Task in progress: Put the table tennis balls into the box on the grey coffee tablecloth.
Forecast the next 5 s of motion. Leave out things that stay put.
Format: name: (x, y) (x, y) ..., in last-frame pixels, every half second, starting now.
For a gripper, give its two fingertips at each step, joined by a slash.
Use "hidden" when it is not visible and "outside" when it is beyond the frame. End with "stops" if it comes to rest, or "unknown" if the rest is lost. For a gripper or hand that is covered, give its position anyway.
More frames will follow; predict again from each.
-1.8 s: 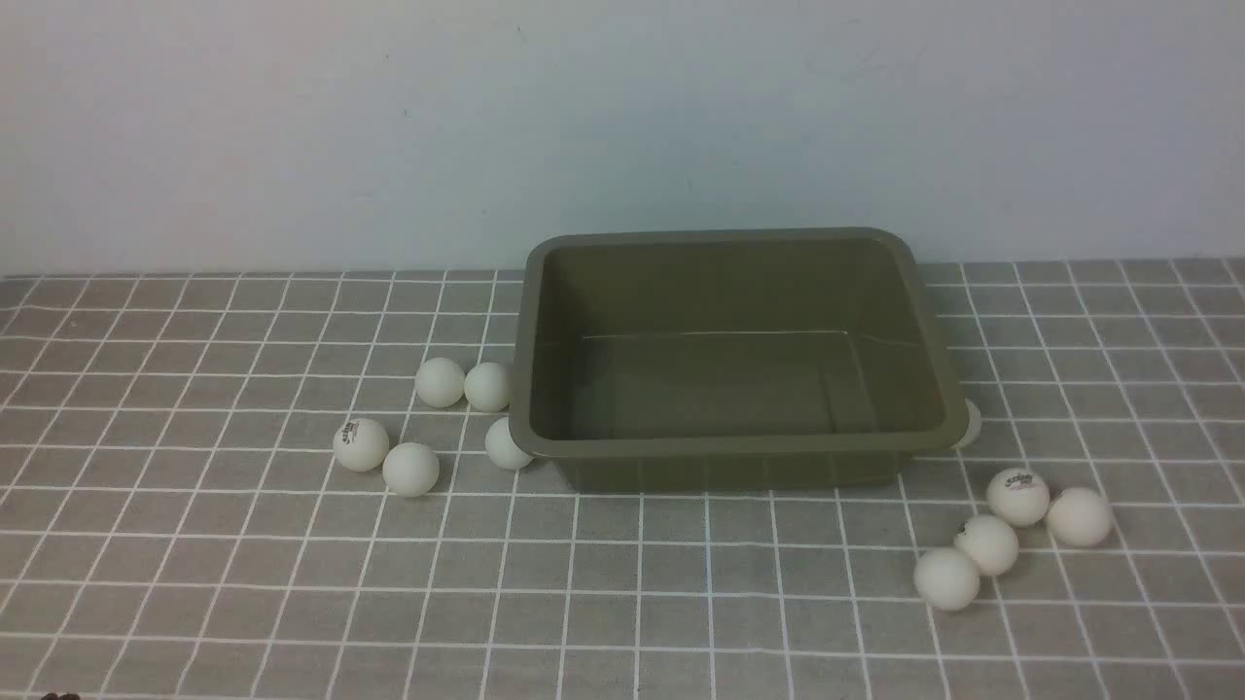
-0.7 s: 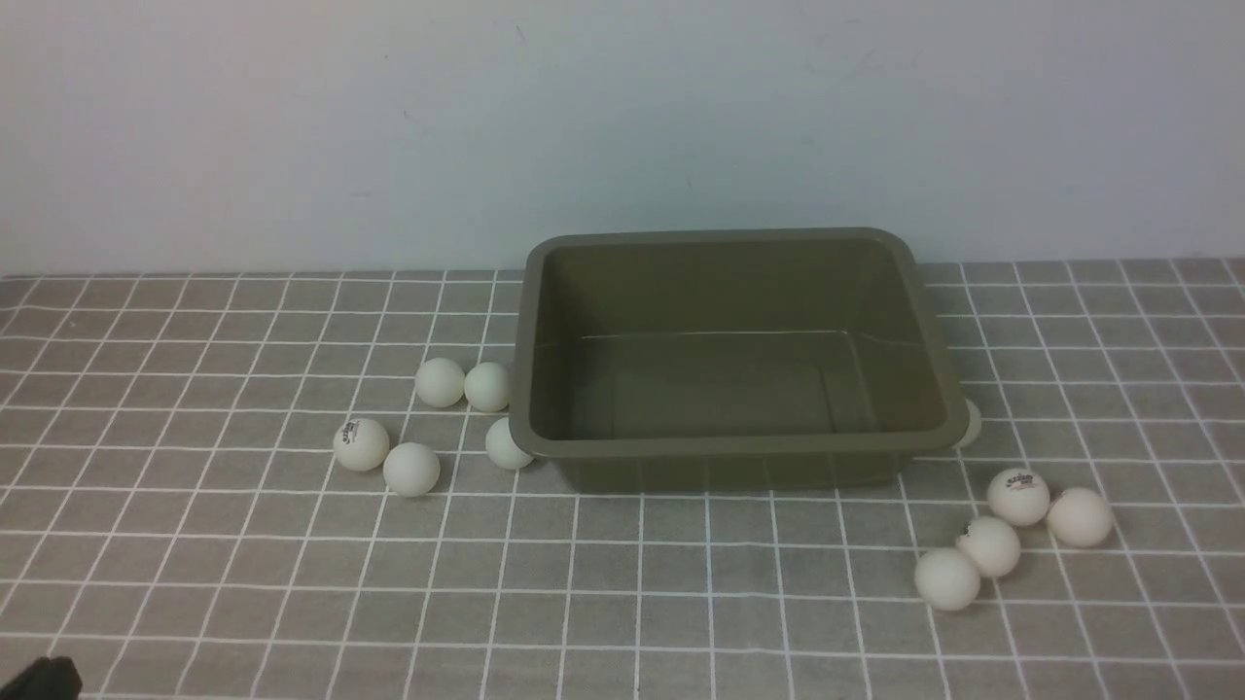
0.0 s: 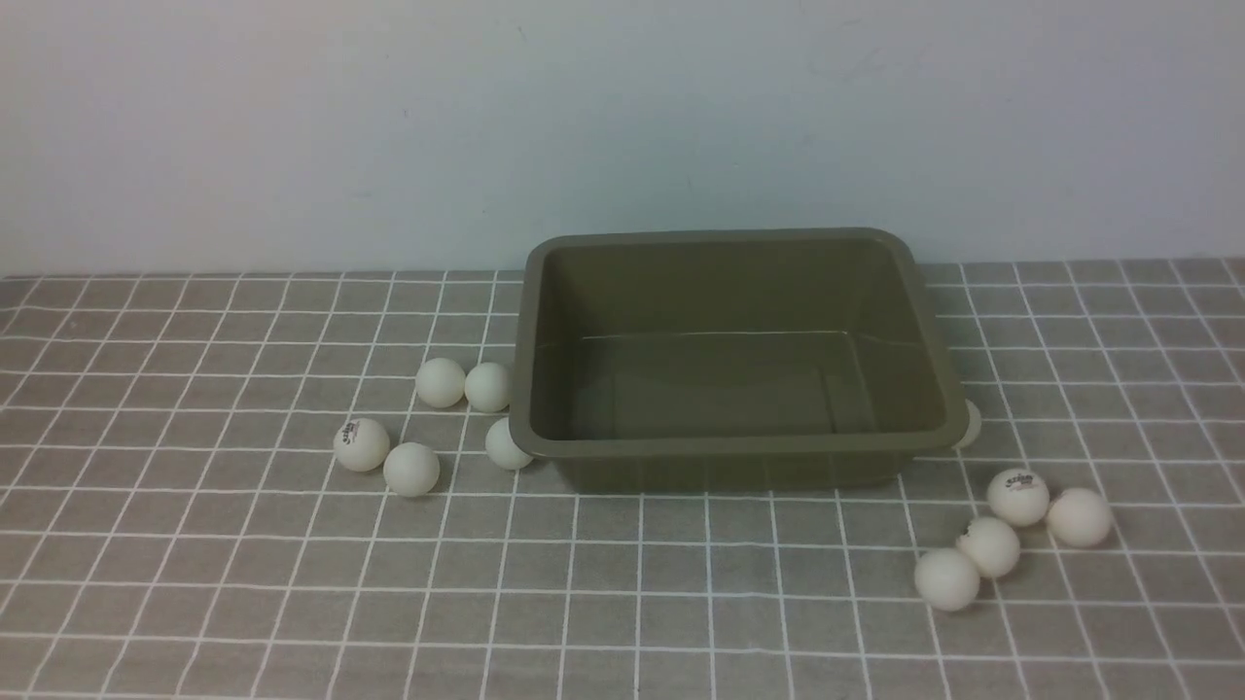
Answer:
white table tennis ball: (360, 443) (360, 443) (360, 443) (355, 424) (341, 325) (447, 305) (658, 395) (771, 446) (811, 448) (852, 451) (858, 411)
white table tennis ball: (1080, 517) (1080, 517) (1080, 517) (1080, 517) (1080, 517) (1080, 517) (1080, 517) (1044, 493) (956, 433) (868, 374) (676, 338)
white table tennis ball: (1017, 496) (1017, 496) (1017, 496) (1017, 496) (1017, 496) (1017, 496) (1017, 496) (1007, 493) (980, 486) (953, 480) (940, 477)
robot's left gripper: outside (213, 501)/(213, 501) (306, 408)/(317, 408) (313, 433)/(385, 430) (311, 422)/(357, 424) (466, 270)/(513, 279) (546, 362)/(620, 384) (331, 164)/(332, 164) (108, 272)/(108, 272) (277, 443)/(289, 443) (372, 456)/(432, 476)
robot's right gripper: outside outside outside outside outside outside (1148, 486)/(1196, 492) (1063, 504)/(1150, 519) (1098, 464)/(1156, 473) (846, 295)/(898, 299) (950, 262)/(1013, 253)

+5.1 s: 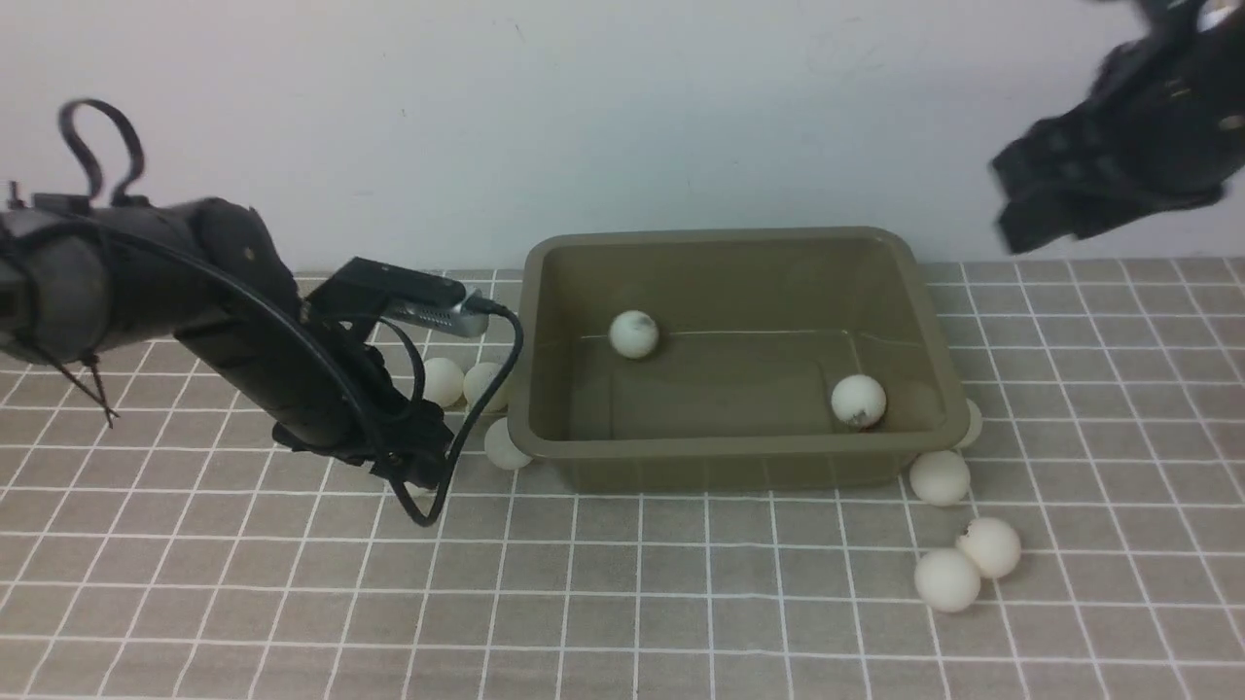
white table tennis ball: (858, 401) (833, 352) (839, 349) (844, 354) (848, 379) (848, 393) (818, 347) (755, 332) (694, 336) (663, 336) (651, 337)
white table tennis ball: (632, 332) (595, 338) hidden hidden (591, 332) stops
white table tennis ball: hidden hidden hidden (626, 445) (689, 445) (718, 443) (711, 443) (670, 446) (625, 449) (646, 449) (666, 448)
white table tennis ball: (990, 548) (990, 548) (990, 548) (990, 548) (996, 542) (1012, 358) (845, 426) (763, 451) (758, 449) (775, 448) (790, 447)
white table tennis ball: (947, 577) (947, 577) (947, 577) (947, 577) (930, 593) (928, 609) stops
robot's left gripper: (377, 454)/(436, 474) (381, 437)/(423, 451) (520, 317)/(565, 335) (568, 357)/(647, 389) (381, 193)/(382, 194) (246, 293)/(246, 293) (367, 364)/(396, 372) (382, 364)/(442, 377) (395, 357)/(456, 364) (411, 372)/(447, 376) (329, 216)/(372, 223)
robot's right gripper: (1015, 235)/(1070, 225) (1216, 341)/outside (1048, 483)/(1113, 497) (989, 522)/(1067, 539) (963, 535)/(1013, 545) (972, 341)/(1026, 344) (840, 280)/(916, 279) (1059, 120)/(1120, 105) (1121, 100)/(1187, 86) (1122, 106)/(1187, 92) (1156, 144)/(1219, 132)

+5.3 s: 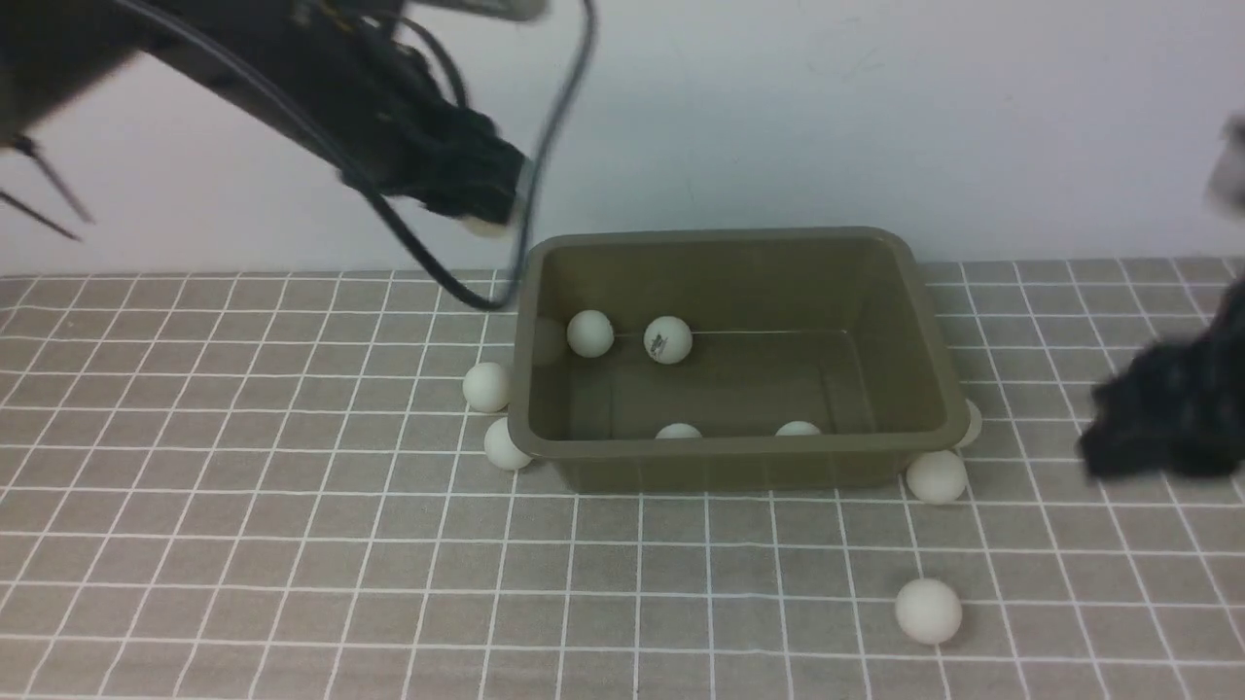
white table tennis ball: (667, 338) (696, 340) (720, 340) (758, 339) (783, 335) (773, 335) (754, 338) (758, 339) (761, 340) stops
white table tennis ball: (591, 332) hidden (591, 332) (591, 332) (591, 332) (591, 332) (591, 335) (588, 346) (586, 357) (587, 375) (597, 406)
white table tennis ball: (677, 447) (669, 447) (661, 447) (651, 447) (652, 447) (657, 447) (659, 447) (654, 446) stops
white table tennis ball: (798, 445) (784, 443) (770, 441) (770, 441) (770, 441) (770, 441) (770, 442) (770, 442) (770, 443) (772, 444) (780, 447)
white table tennis ball: (488, 212) (591, 410) (599, 404) (599, 404) (600, 408) (602, 409) (602, 409) (597, 423) (592, 436) (588, 448) (586, 453)
white table tennis ball: (928, 609) (928, 609) hidden (860, 309) (787, 345) (696, 355) (643, 337) (668, 338) (694, 339) (715, 340) (720, 339)
white table tennis ball: (488, 385) (488, 385) (488, 385) (488, 385) (488, 385) (454, 308) (426, 219) (515, 285) (604, 350) (688, 405) (727, 415)
white table tennis ball: (955, 422) (955, 422) (955, 422) (955, 422) (955, 422) (955, 422) (957, 421) (967, 419) (977, 416) (1001, 379) (1026, 267)
robot's left gripper: (455, 187)/(498, 199) (571, 329)/(628, 355) (385, 154)/(387, 155) (376, 324)/(377, 324) (439, 357)/(496, 364) (454, 383)/(492, 389) (444, 196)/(490, 210) (575, 282)/(624, 299) (539, 278)/(604, 303) (477, 210)/(518, 226) (386, 152)/(386, 152)
robot's right gripper: (1106, 439)/(1152, 436) (938, 607)/(1014, 599) (934, 621)/(987, 612) (887, 285)/(941, 278) (858, 203)/(953, 179) (960, 147)/(1058, 117) outside (1009, 386)/(1049, 391) (940, 405)/(1008, 416) (955, 416)/(999, 421) (944, 195)/(993, 200)

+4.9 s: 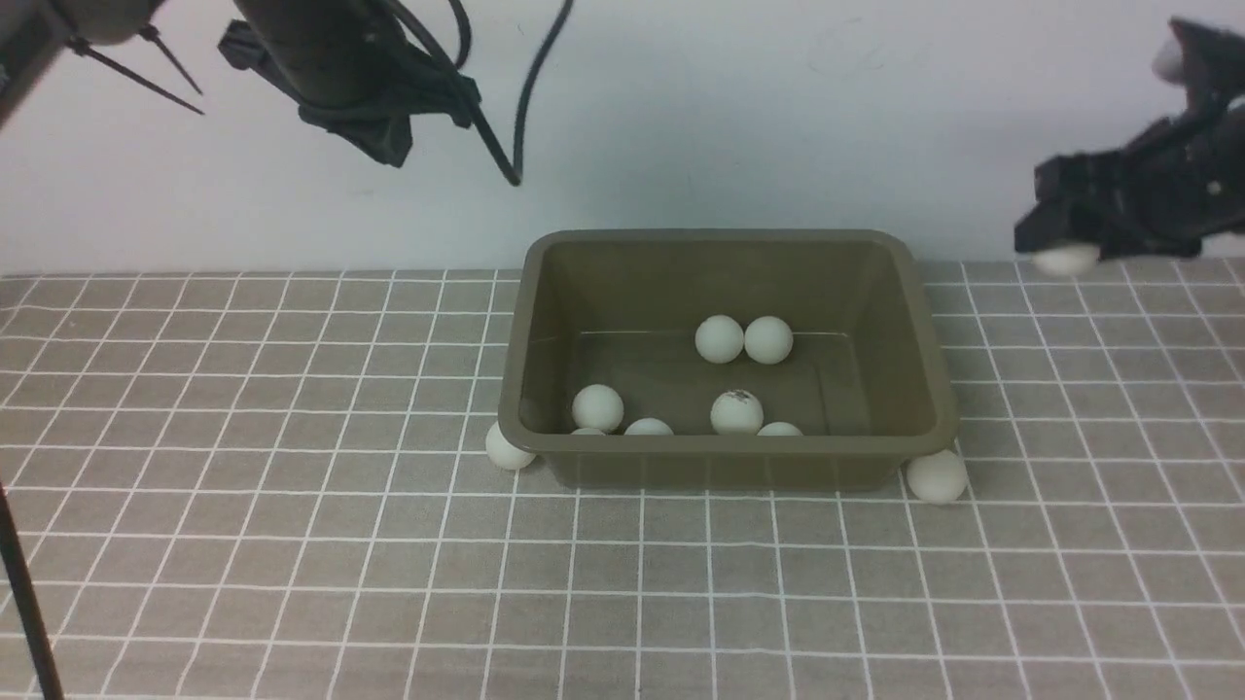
white table tennis ball: (768, 340) (770, 340) (770, 340) (767, 338) (763, 331) (762, 329) (773, 338) (783, 346) (792, 348) (800, 346) (803, 346)
white table tennis ball: (597, 408) (595, 399) (594, 391) (594, 391) (591, 399) (598, 404) (619, 414) (640, 425) (654, 454) (656, 474) (656, 465)
white table tennis ball: (648, 443) (640, 444) (637, 445) (645, 442) (649, 439) (651, 445) (660, 469) (669, 493) (690, 500) (706, 497) (709, 495)
white table tennis ball: (778, 447) (784, 446) (779, 445) (757, 441) (750, 434) (763, 433) (786, 445) (810, 456) (832, 459) (854, 453) (861, 449)
white table tennis ball: (588, 453) (583, 453) (580, 453) (580, 452) (580, 452) (598, 457) (654, 471) (709, 484) (746, 484) (756, 475) (758, 473)
white table tennis ball: (720, 338) (721, 339) (722, 340) (720, 338) (714, 333) (714, 334) (724, 344) (734, 353) (743, 354) (751, 352) (757, 356)
white table tennis ball: (735, 414) (703, 419) (682, 418) (684, 408) (683, 402) (691, 405) (712, 418) (732, 431) (763, 440) (794, 441) (804, 441)
white table tennis ball: (1064, 249) (922, 317) (832, 359) (841, 358) (836, 370) (838, 376) (854, 376) (870, 377) (883, 387) (882, 386) (873, 374)
white table tennis ball: (938, 476) (938, 476) (938, 476) (938, 476) hidden hidden hidden (753, 395) (761, 397) (773, 401) (776, 402)
olive green plastic box: (726, 360) (726, 360) (726, 360) (724, 358) (721, 353) (727, 354) (749, 365) (770, 376) (780, 381) stops
robot's left gripper: (396, 149)/(396, 149) (382, 284)/(382, 284) (385, 339)/(385, 339) (422, 335)/(422, 335) (422, 335)/(422, 335) (422, 335)/(422, 335) (422, 335)/(422, 335) (427, 336)/(427, 336) (474, 379)/(475, 379) (481, 427)/(538, 450) (450, 419)/(488, 439)
robot's right gripper: (1025, 251)/(1075, 260) (817, 258)/(891, 254) (1209, 322)/(1211, 322) (963, 473)/(1016, 470) (920, 484)/(985, 474) (951, 417)/(1001, 413) (814, 333)/(869, 331) (924, 401)/(928, 400) (1002, 325)/(1003, 325) (1127, 178)/(1127, 178) (1148, 174)/(1148, 174)

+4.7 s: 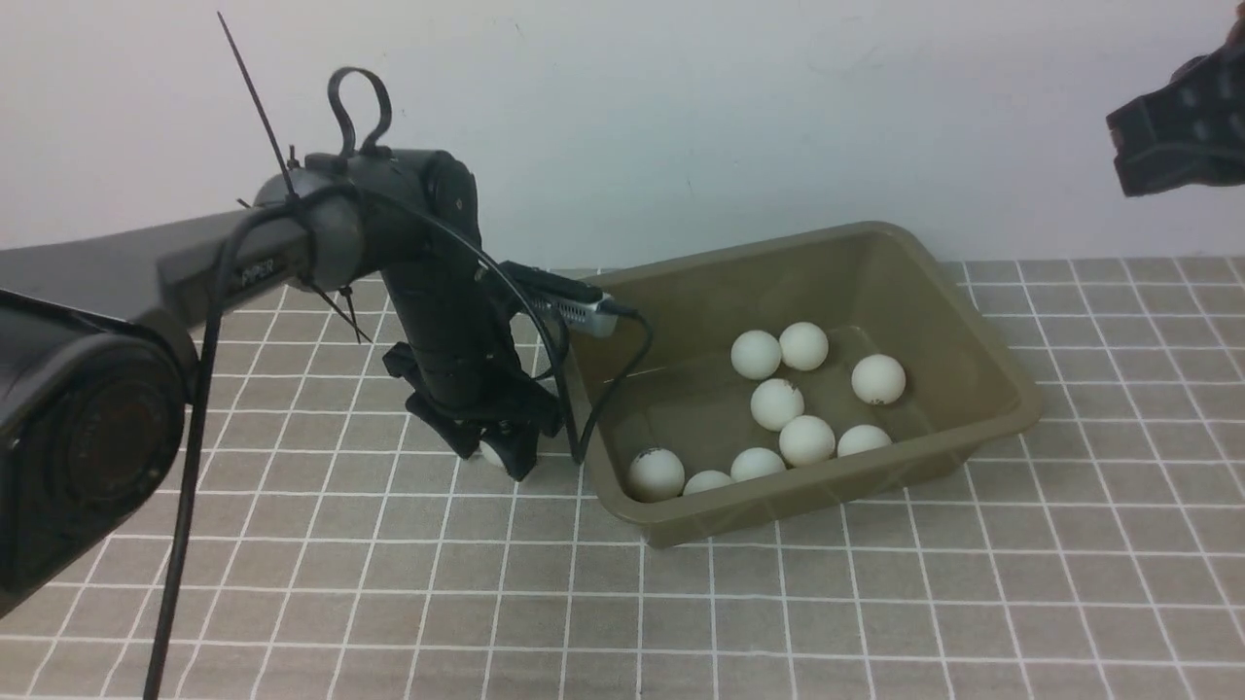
white table tennis ball: (803, 346) (803, 346) (797, 343) (759, 346) (732, 351) stops
white table tennis ball: (656, 474) (656, 457) (631, 441) (605, 443) (589, 453) stops
white table tennis ball: (708, 496) (710, 494) (699, 494) (663, 501) (637, 506) stops
white table tennis ball: (864, 449) (858, 449) (845, 448) (806, 457) (771, 465) (763, 464) (768, 462) stops
white table tennis ball: (757, 473) (759, 473) (749, 469) (714, 476) (687, 483) stops
white table tennis ball: (755, 354) (759, 358) (749, 355) (714, 361) (688, 366) stops
white table tennis ball: (805, 441) (803, 441) (789, 440) (750, 445) (714, 445) (702, 441) (706, 443) (712, 446) stops
white table tennis ball: (877, 379) (870, 369) (870, 376) (845, 384) (823, 386) stops
white table tennis ball: (502, 441) hidden (698, 426) (682, 434) (661, 443) (650, 448) (654, 447) (659, 445) stops
olive green plastic box: (780, 381) (780, 381) (765, 381) (735, 386) (714, 389) stops
robot's left gripper: (480, 452)/(524, 471) (503, 306)/(547, 323) (640, 401)/(697, 421) (555, 336)/(595, 352) (491, 51)/(491, 51) (195, 226)/(195, 226) (82, 441)/(82, 441) (85, 445)/(85, 445) (69, 678)/(69, 678) outside outside
robot's right gripper: (1141, 174)/(1141, 174) (1210, 176)/(1210, 176) outside outside outside outside outside outside outside stops

